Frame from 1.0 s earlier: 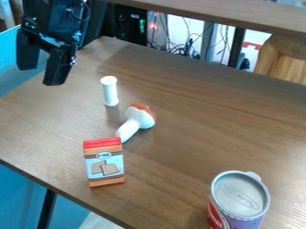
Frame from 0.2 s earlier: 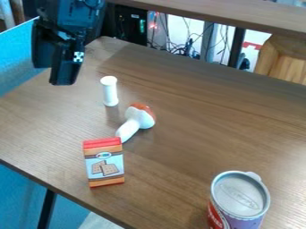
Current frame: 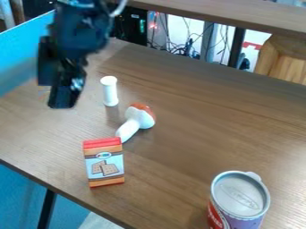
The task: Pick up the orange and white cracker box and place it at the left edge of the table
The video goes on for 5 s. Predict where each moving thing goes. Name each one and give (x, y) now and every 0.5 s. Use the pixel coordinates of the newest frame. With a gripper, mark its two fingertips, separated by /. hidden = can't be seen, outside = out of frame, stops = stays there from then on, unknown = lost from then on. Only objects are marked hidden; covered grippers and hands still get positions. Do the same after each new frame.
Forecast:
orange and white cracker box: (104, 162) (104, 162) (104, 162) (104, 162) (105, 161) (106, 160) (93, 143) (62, 110) (34, 100) (12, 94) (15, 100)
black robot gripper: (61, 107)/(47, 85) (58, 144)/(51, 112) (79, 154)/(72, 122) (95, 156)/(88, 126) (99, 156)/(92, 131) (100, 156)/(94, 137) (87, 140)/(82, 125) (55, 106)/(49, 92) (31, 94)/(23, 82) (12, 86)/(3, 76) (14, 97)/(4, 85)

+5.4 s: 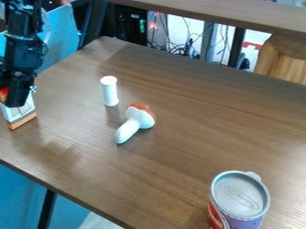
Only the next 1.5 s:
black robot gripper: (15, 106)/(5, 93) (22, 97)/(8, 82) (30, 87)/(12, 72) (54, 130)/(43, 101)

